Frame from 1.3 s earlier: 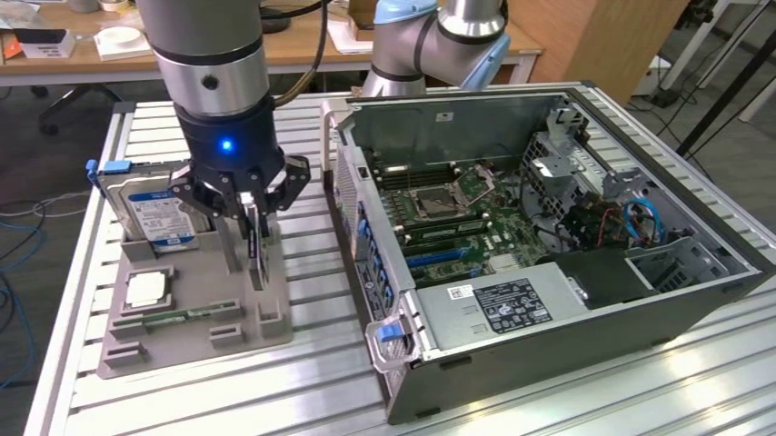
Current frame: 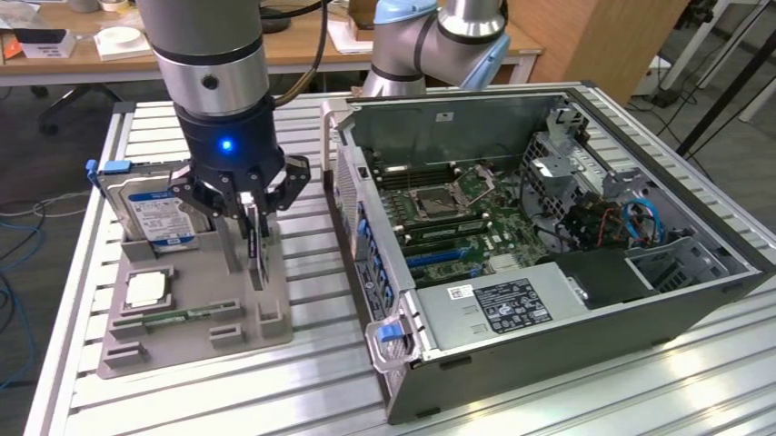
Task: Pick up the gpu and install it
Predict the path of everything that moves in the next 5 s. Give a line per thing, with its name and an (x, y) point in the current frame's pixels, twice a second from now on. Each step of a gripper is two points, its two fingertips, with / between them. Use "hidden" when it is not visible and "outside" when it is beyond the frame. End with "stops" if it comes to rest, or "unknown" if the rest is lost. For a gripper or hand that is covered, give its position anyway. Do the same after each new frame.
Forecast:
graphics card: (256, 241) (255, 239) (255, 236) (254, 234) (254, 232) (253, 228) (252, 224) (251, 220) (250, 216) (250, 211) (249, 206)
gripper: (263, 233)/(248, 235) (263, 233)/(248, 234) (263, 231)/(248, 232) (262, 227)/(247, 229) (262, 224)/(246, 226) (261, 221)/(246, 223) (261, 217)/(245, 219) (260, 212)/(244, 214) (259, 208)/(243, 209) (258, 203)/(242, 204) (258, 199)/(241, 201)

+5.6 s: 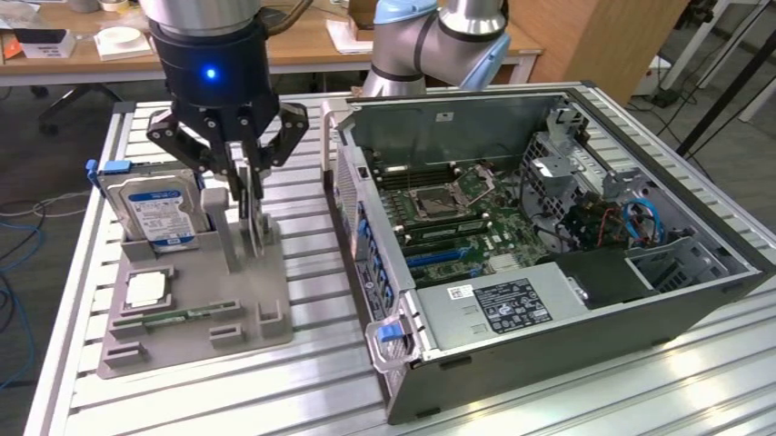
graphics card: (249, 201) (248, 197) (247, 193) (247, 190) (246, 187) (245, 182) (244, 176) (243, 170) (242, 165) stops
gripper: (257, 194)/(240, 196) (256, 190)/(239, 192) (255, 187)/(238, 189) (255, 184)/(238, 186) (254, 180)/(237, 182) (253, 175)/(236, 177) (253, 170)/(235, 171) (252, 164)/(233, 165) (250, 158)/(232, 160) stops

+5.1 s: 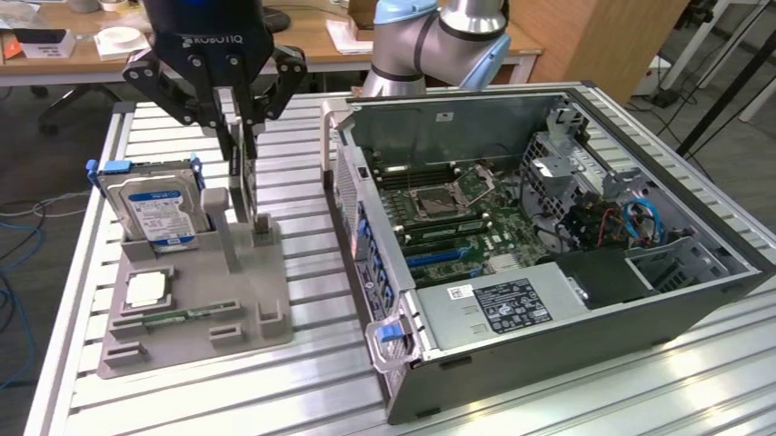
graphics card: (241, 161) (244, 160) (247, 160) (252, 159) (256, 158) (261, 158) (266, 157) (270, 156) (275, 156) (279, 155) (284, 155)
gripper: (250, 154)/(231, 156) (252, 154)/(234, 156) (257, 154)/(239, 155) (262, 153)/(244, 155) (266, 153)/(248, 154) (270, 152)/(253, 154) (275, 152)/(257, 153) (279, 151)/(262, 153) (283, 151)/(266, 152) (287, 151)/(270, 152) (292, 150)/(274, 151)

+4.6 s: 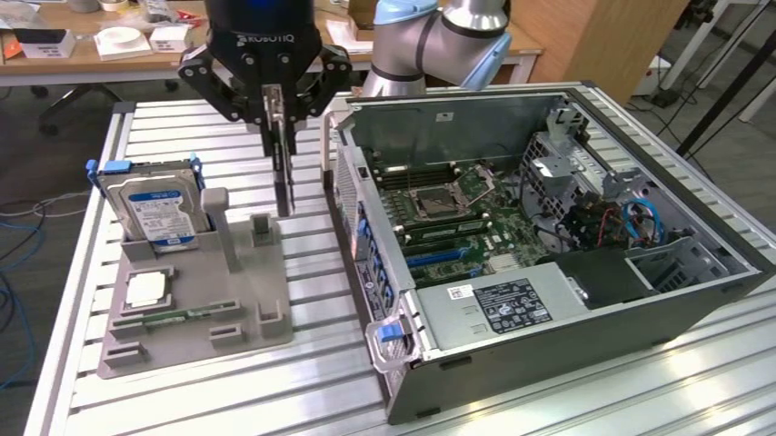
graphics card: (280, 155) (285, 155) (291, 154) (296, 154) (301, 153) (305, 153) (310, 152) (317, 151) (324, 150) (333, 149) (341, 149)
gripper: (288, 150)/(270, 152) (293, 150)/(275, 151) (298, 150)/(280, 151) (302, 149)/(285, 150) (307, 149)/(290, 150) (312, 148)/(294, 149) (316, 148)/(299, 149) (322, 147)/(305, 148) (328, 146)/(311, 147) (337, 145)/(320, 147) (345, 145)/(328, 146)

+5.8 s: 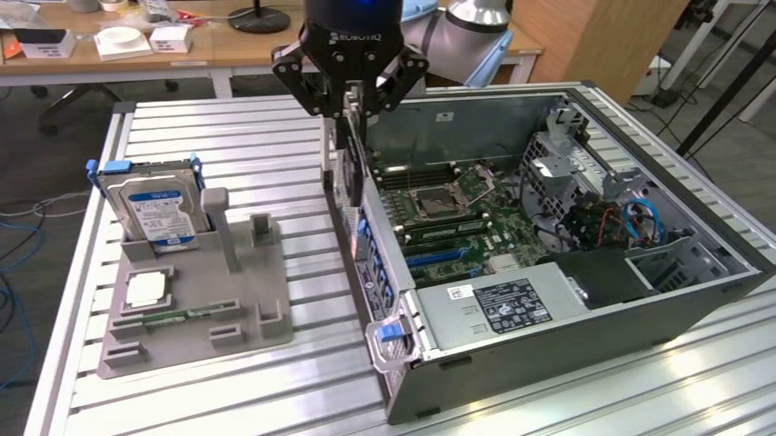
graphics card: (352, 148) (358, 148) (365, 147) (371, 147) (377, 146) (384, 145) (390, 145) (397, 145) (404, 145) (411, 144) (413, 144)
gripper: (356, 143)/(339, 145) (363, 143)/(347, 144) (369, 142)/(353, 143) (375, 141)/(359, 143) (381, 141)/(365, 142) (387, 140)/(371, 141) (393, 139)/(378, 141) (399, 139)/(384, 140) (407, 138)/(391, 139) (414, 137)/(399, 138) (417, 137)/(402, 138)

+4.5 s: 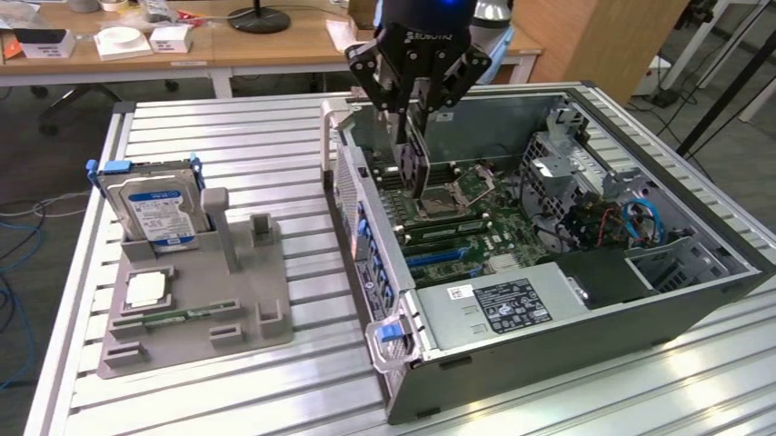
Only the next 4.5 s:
graphics card: (411, 144) (413, 144) (416, 144) (418, 144) (423, 143) (429, 143) (435, 143) (441, 143) (447, 142) (452, 142)
gripper: (414, 137)/(399, 138) (417, 137)/(402, 138) (417, 137)/(402, 138) (420, 137)/(405, 138) (426, 136)/(411, 137) (431, 136)/(416, 137) (436, 135)/(421, 136) (441, 135)/(427, 136) (447, 134)/(432, 135) (452, 133)/(438, 134)

